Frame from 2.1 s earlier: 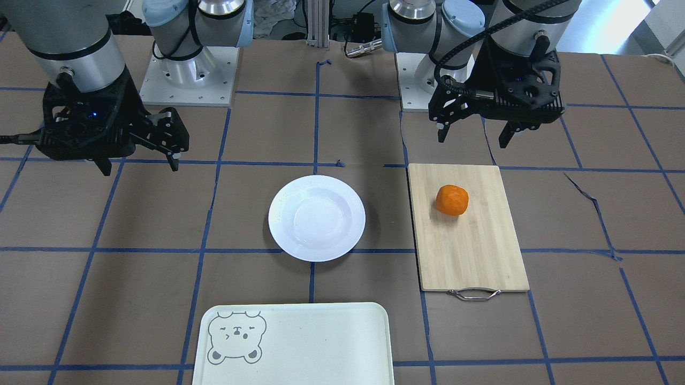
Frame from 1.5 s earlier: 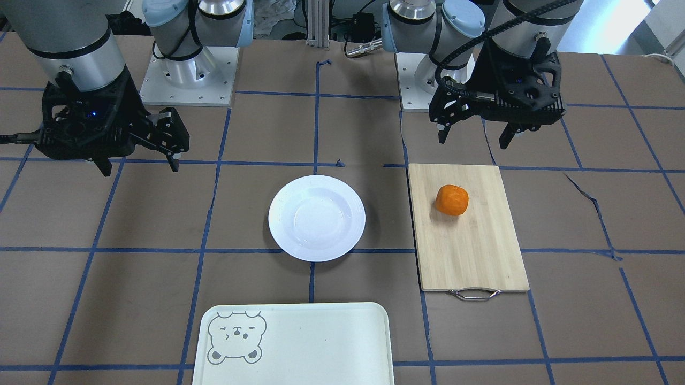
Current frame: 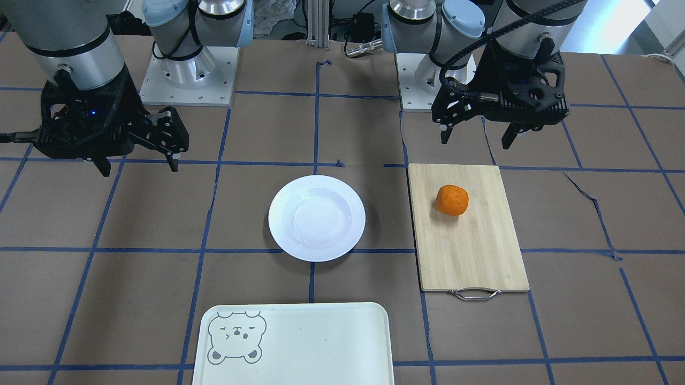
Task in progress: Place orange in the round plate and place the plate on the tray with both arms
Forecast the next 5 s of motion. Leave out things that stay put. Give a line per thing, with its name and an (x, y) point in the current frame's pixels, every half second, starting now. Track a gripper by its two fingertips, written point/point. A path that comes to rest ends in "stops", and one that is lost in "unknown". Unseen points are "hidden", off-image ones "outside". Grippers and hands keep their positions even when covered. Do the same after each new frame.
orange: (452, 200) (452, 200) (452, 200) (452, 200) (452, 200) (451, 200) (447, 202) (437, 205) (396, 210) (342, 216) (322, 220)
robot's left gripper: (502, 142)/(447, 139) (502, 142)/(447, 139) (502, 143)/(447, 139) (513, 155)/(460, 154) (494, 174)/(450, 173) (477, 185)/(439, 181) (472, 200)/(437, 195) (462, 206)/(435, 203) (414, 205)/(386, 204) (349, 211)/(321, 212) (339, 217)/(303, 219)

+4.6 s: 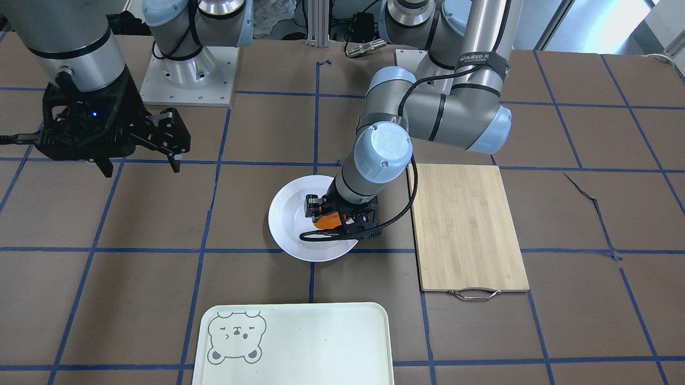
orange: (327, 217) (321, 221) (316, 224) (316, 224) (316, 224) (316, 224) (316, 224) (316, 224) (316, 224) (319, 226) (322, 231)
robot's left gripper: (340, 215)/(312, 217) (344, 217)/(306, 220) (404, 209)/(358, 210) (450, 166)/(397, 166) (468, 156)/(415, 158) (472, 153)/(419, 155) (473, 151)/(420, 154) stops
robot's right gripper: (176, 168)/(114, 172) (176, 168)/(114, 172) (177, 168)/(116, 172) (179, 169)/(118, 173) (212, 184)/(161, 190) (260, 201)/(221, 207) (286, 208)/(254, 213) (290, 216)/(260, 222) (299, 211)/(270, 216) (304, 211)/(277, 217) (301, 217)/(282, 221)

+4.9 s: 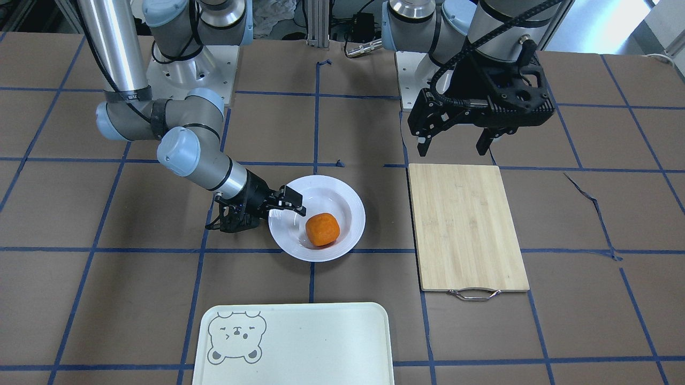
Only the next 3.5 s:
orange: (322, 229) (320, 243) (318, 256) (313, 289) (306, 328) (299, 367) stops
white round plate: (317, 218) (315, 231) (314, 244) (309, 273) (304, 307) (298, 342) stops
robot's right gripper: (303, 215)/(280, 220) (292, 222)/(290, 222) (286, 239)/(284, 239) (271, 304)/(269, 305) (269, 341)/(267, 341) (266, 347)/(261, 346) (245, 364)/(206, 361) (193, 306)/(136, 311)

